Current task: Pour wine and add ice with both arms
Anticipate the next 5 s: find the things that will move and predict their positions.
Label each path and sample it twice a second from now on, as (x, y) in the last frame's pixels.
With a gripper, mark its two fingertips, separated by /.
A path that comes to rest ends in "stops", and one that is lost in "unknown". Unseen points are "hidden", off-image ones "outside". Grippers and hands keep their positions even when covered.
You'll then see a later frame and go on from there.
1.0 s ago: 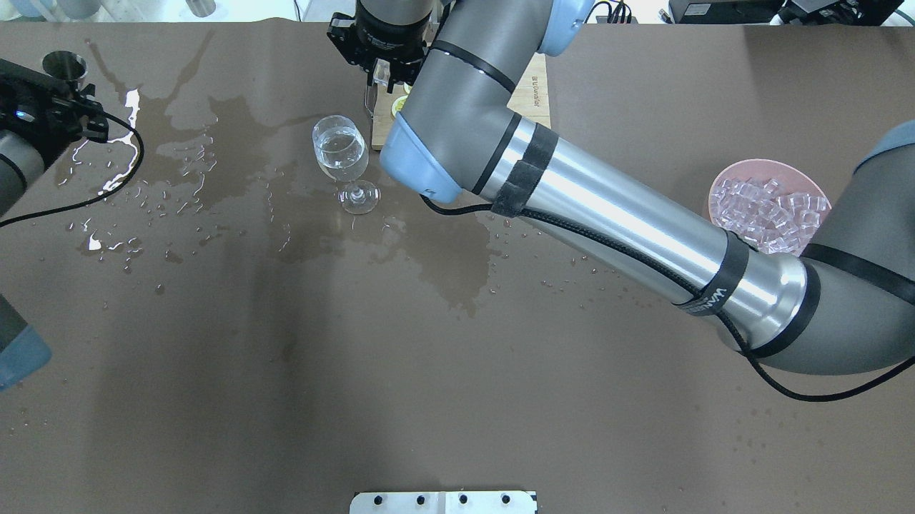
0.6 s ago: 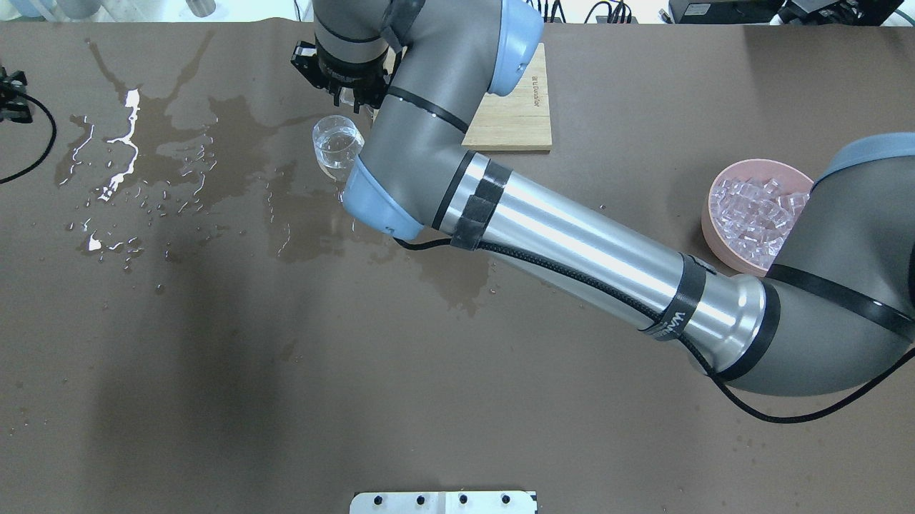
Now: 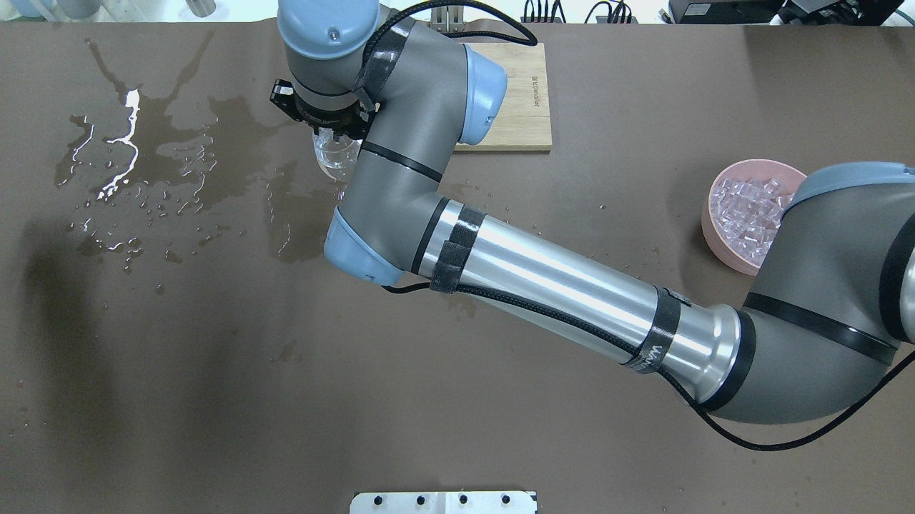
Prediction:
steel jigger: hidden hidden (0, 163) (0, 167) (5, 170) (13, 171) (18, 171) (22, 172) (30, 168) stops
robot's left gripper: outside outside outside outside/(3, 154) (6, 168)/(17, 170) (22, 170)/(33, 171) (29, 170)/(40, 171) (34, 173)/(45, 174) (41, 169)/(51, 170) stops
robot's right gripper: (324, 133)/(339, 138) (317, 130)/(347, 139) (309, 99)/(371, 118) (431, 43)/(490, 59) (607, 24)/(662, 32) (764, 30)/(818, 30) (884, 69)/outside outside outside outside outside

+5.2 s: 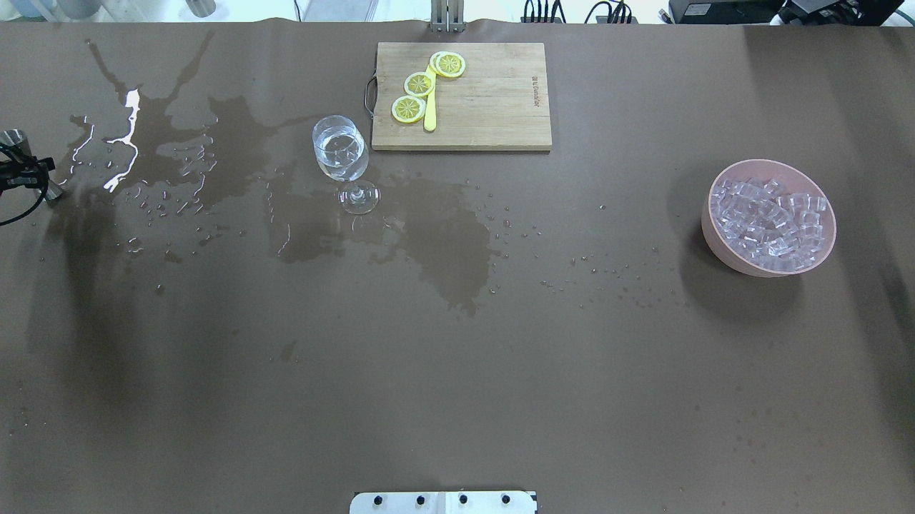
robot's left gripper: (40, 162)/(51, 163) (34, 161)/(56, 163) (26, 163)/(61, 166) (22, 168)/(64, 172) (18, 168)/(59, 172) (1, 161)/(43, 165) outside/(31, 147) outside outside outside outside

